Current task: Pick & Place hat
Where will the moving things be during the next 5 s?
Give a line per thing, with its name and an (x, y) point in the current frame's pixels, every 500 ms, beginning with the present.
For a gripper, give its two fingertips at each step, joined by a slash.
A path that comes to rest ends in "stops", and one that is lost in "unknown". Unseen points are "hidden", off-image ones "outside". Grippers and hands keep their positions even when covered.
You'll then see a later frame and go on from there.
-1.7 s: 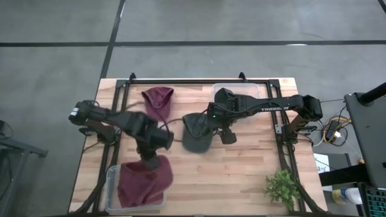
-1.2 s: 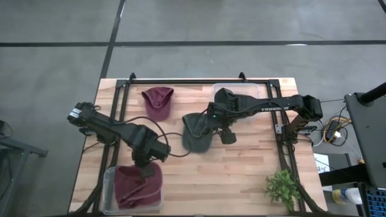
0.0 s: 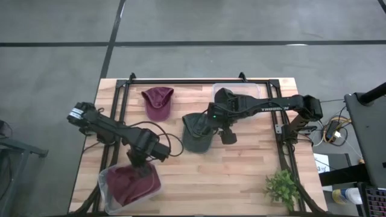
dark green cap: (198, 132) (198, 132) (198, 132) (198, 132) (198, 132) (198, 132) (198, 132) (198, 132) (195, 133) (193, 143) (197, 128)
robot's left gripper: (134, 164)/(134, 165) (143, 159)/(145, 166) (159, 140)/(160, 147) (166, 133)/(167, 141) (169, 125)/(169, 133) stops
robot's right gripper: (218, 134)/(216, 126) (227, 134)/(225, 125) (229, 141)/(226, 133) (220, 147)/(220, 140) (213, 158)/(215, 151) (210, 152)/(214, 148) (208, 145)/(213, 141) (207, 142)/(212, 139) (205, 145)/(208, 142) (209, 147)/(209, 147) (215, 134)/(215, 133)

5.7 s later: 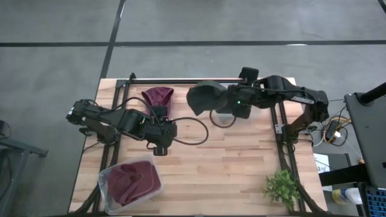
dark green cap: (206, 98) (219, 91) (232, 98) (236, 102) stops
robot's left gripper: (172, 126)/(172, 134) (172, 126)/(173, 134) (173, 126)/(173, 134) (173, 126)/(173, 134) (173, 126)/(173, 134) (173, 126)/(173, 134) (173, 124)/(174, 132) (169, 122)/(170, 130) (166, 119)/(166, 127) stops
robot's right gripper: (236, 90)/(236, 90) (243, 83)/(243, 82) (251, 92)/(251, 92) (253, 99)/(253, 99) (254, 98)/(254, 92) (254, 88)/(255, 78) (227, 90)/(230, 82) (201, 106)/(203, 100) (182, 118)/(184, 112) (174, 123)/(177, 118) (170, 120)/(173, 115)

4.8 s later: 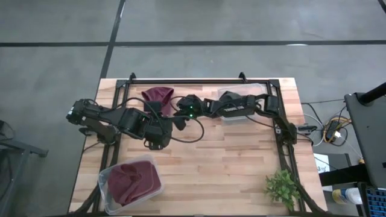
maroon cap: (158, 103) (158, 103) (158, 103) (158, 103) (158, 103) (158, 103) (159, 102) (169, 94) (180, 94) (183, 108) (189, 105)
robot's left gripper: (164, 118)/(165, 126) (166, 115)/(167, 123) (165, 102)/(167, 108) (168, 99)/(172, 103) (169, 101)/(173, 105) (168, 105)/(173, 109) (168, 107)/(169, 107) (176, 101)/(176, 101) (173, 88)/(173, 88) (167, 109)/(167, 109) (170, 108)/(170, 108)
robot's right gripper: (170, 120)/(173, 115) (182, 128)/(183, 124) (205, 129)/(205, 129) (221, 124)/(221, 124) (224, 123)/(224, 123) (222, 125)/(222, 125) (221, 125)/(221, 125) (221, 125)/(221, 125) (221, 125)/(221, 125) (221, 125)/(221, 125) (219, 123)/(219, 123)

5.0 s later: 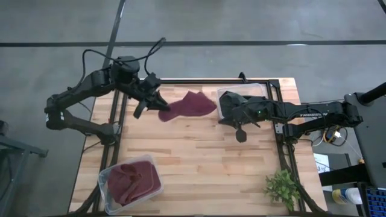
maroon cap: (189, 105) (197, 102) (199, 123) (201, 144) (203, 146) (206, 145) (206, 139) (205, 130) (204, 120) (201, 121) (199, 113)
robot's left gripper: (170, 108)/(170, 108) (170, 106)/(170, 106) (169, 123)/(169, 123) (169, 133)/(169, 134) (172, 135)/(172, 135) (175, 136)/(175, 136) (179, 134)/(178, 134) (184, 127)/(182, 129) (183, 112)/(181, 114) (185, 109)/(183, 114) (180, 84)/(180, 96)
robot's right gripper: (219, 123)/(219, 123) (216, 109)/(216, 109) (213, 116)/(213, 115) (216, 130)/(213, 122) (213, 130)/(210, 120) (211, 138)/(206, 128) (209, 139)/(207, 134) (208, 135)/(208, 134) (207, 122)/(207, 122) (206, 128)/(206, 128) (205, 123)/(205, 123)

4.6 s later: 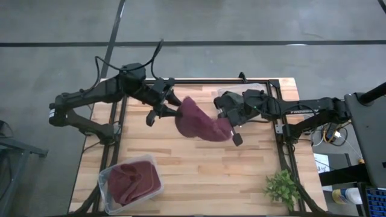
maroon cap: (201, 122) (199, 111) (202, 109) (201, 120) (194, 125) (192, 123) (191, 123) (179, 122) (163, 131) (144, 145) (136, 167)
robot's left gripper: (186, 107)/(183, 114) (177, 80)/(178, 92) (169, 72)/(173, 80) (173, 86)/(179, 90) (178, 97)/(184, 99) (178, 101)/(185, 104) (185, 106)/(185, 106) (175, 104)/(175, 104) (165, 112)/(165, 112) (149, 124)/(149, 124) (142, 144)/(142, 144)
robot's right gripper: (207, 129)/(207, 129) (205, 121)/(205, 121) (212, 117)/(212, 117) (215, 117)/(215, 117) (207, 119)/(207, 119) (207, 116)/(207, 116) (206, 118)/(206, 118) (209, 121)/(207, 116) (210, 122)/(209, 115) (209, 121)/(207, 113) (209, 120)/(207, 112)

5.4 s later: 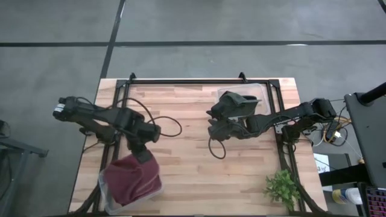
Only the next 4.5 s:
maroon cap: (131, 177) (131, 180) (132, 183) (135, 184) (138, 186) stops
robot's left gripper: (140, 155)/(140, 155) (139, 159)/(139, 159) (141, 164)/(141, 164) (145, 164)/(147, 167) (141, 169)/(145, 174) (140, 154)/(145, 160) (160, 129)/(160, 131) (186, 123)/(186, 123) (167, 114)/(167, 114) (159, 120)/(159, 120)
robot's right gripper: (209, 120)/(207, 112) (209, 120)/(207, 112) (208, 120)/(207, 112) (208, 120)/(207, 112) (208, 120)/(207, 112) (208, 120)/(207, 112) (206, 126)/(205, 123) (218, 124)/(218, 124) (243, 120)/(243, 120) (246, 127)/(246, 127)

